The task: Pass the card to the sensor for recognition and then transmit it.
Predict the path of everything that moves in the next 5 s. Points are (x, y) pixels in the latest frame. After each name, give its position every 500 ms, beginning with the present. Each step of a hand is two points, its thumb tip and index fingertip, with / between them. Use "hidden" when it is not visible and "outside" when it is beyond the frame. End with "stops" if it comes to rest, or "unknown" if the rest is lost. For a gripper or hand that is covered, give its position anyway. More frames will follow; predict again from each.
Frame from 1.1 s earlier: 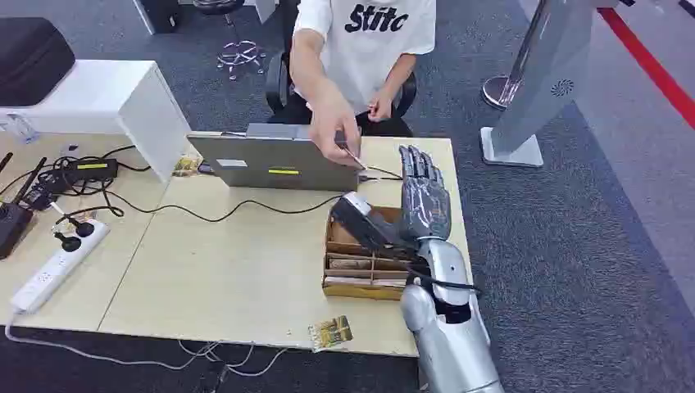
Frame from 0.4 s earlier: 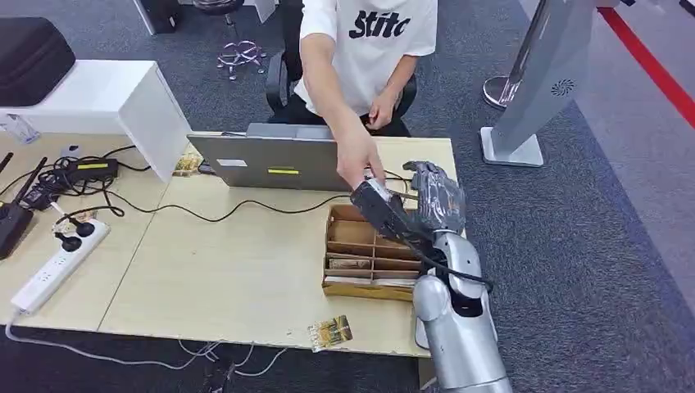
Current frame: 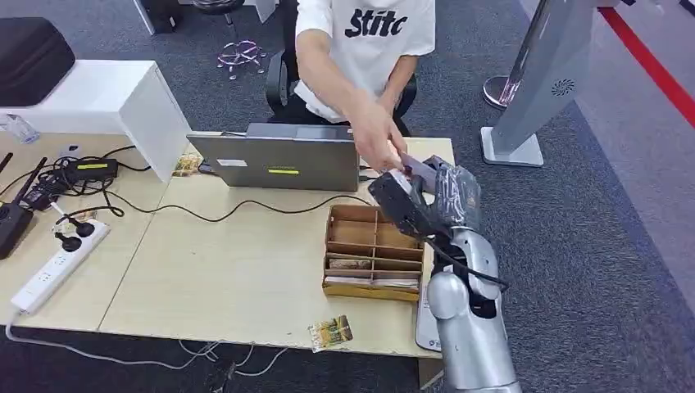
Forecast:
pale ID card: (418, 169) (449, 212) (470, 304) (459, 314) (460, 264) (390, 212) (353, 145) (325, 75) (260, 111) hidden hidden
robot hand: (417, 178)/(428, 162) (444, 219)/(461, 201) (466, 311)/(481, 294) (459, 320)/(471, 303) (457, 271)/(473, 255) (389, 220)/(398, 201) (366, 206)/(375, 164) (353, 202)/(365, 131) (369, 264)/(397, 182) (408, 320)/(408, 242) (389, 318)/(374, 254)
human hand on the left: (405, 155)/(400, 169) (293, 76)/(295, 81) (203, 131)/(195, 135) (211, 131)/(202, 135) (221, 120)/(214, 125) (278, 69)/(279, 80) (302, 62)/(303, 74) (318, 66)/(316, 79) (263, 104)/(260, 115) (231, 130)/(223, 135) (223, 129)/(214, 133)
human hand on the right: (379, 113)/(377, 124) (368, 124)/(371, 134) (367, 130)/(377, 139) (396, 132)/(406, 141) (397, 132)/(407, 141) (387, 132)/(398, 139) (381, 125)/(390, 136) (376, 116)/(382, 132) (327, 93)/(324, 104) (335, 102)/(330, 114) (328, 62)/(336, 60)

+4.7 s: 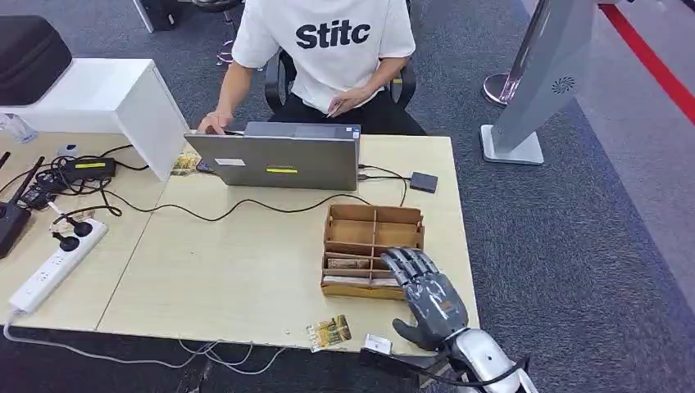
brown divider strip: (374, 250) (374, 250) (374, 250) (374, 250) (372, 258) (382, 247) (378, 223) (379, 223) (357, 214) (340, 207) hidden
yellow printed card: hidden hidden hidden hidden hidden (392, 264) (390, 245) (380, 235) (345, 200) (320, 174) (319, 172)
robot hand: (395, 322)/(383, 255) (384, 315)/(368, 254) (386, 312)/(369, 251) (394, 309)/(380, 249) (404, 293)/(397, 266) (402, 276)/(399, 254) (399, 253)/(400, 234) (389, 243)/(390, 221) (352, 207)/(354, 184) (326, 183)/(327, 157) (325, 186)/(325, 156)
human hand on the left: (225, 129)/(218, 134) (221, 128)/(212, 132) (228, 130)/(217, 132) (224, 128)/(214, 132) (223, 128)/(213, 132) (222, 128)/(212, 132) (251, 87)/(246, 96) (334, 169)/(327, 184) (337, 169)/(316, 199) (320, 156)/(303, 189) (314, 163)/(315, 186)
human hand on the right: (332, 102)/(328, 115) (326, 35)/(342, 24) outside outside outside (377, 5)/(381, 1) (378, 73)/(379, 84) (379, 99)/(379, 112) stops

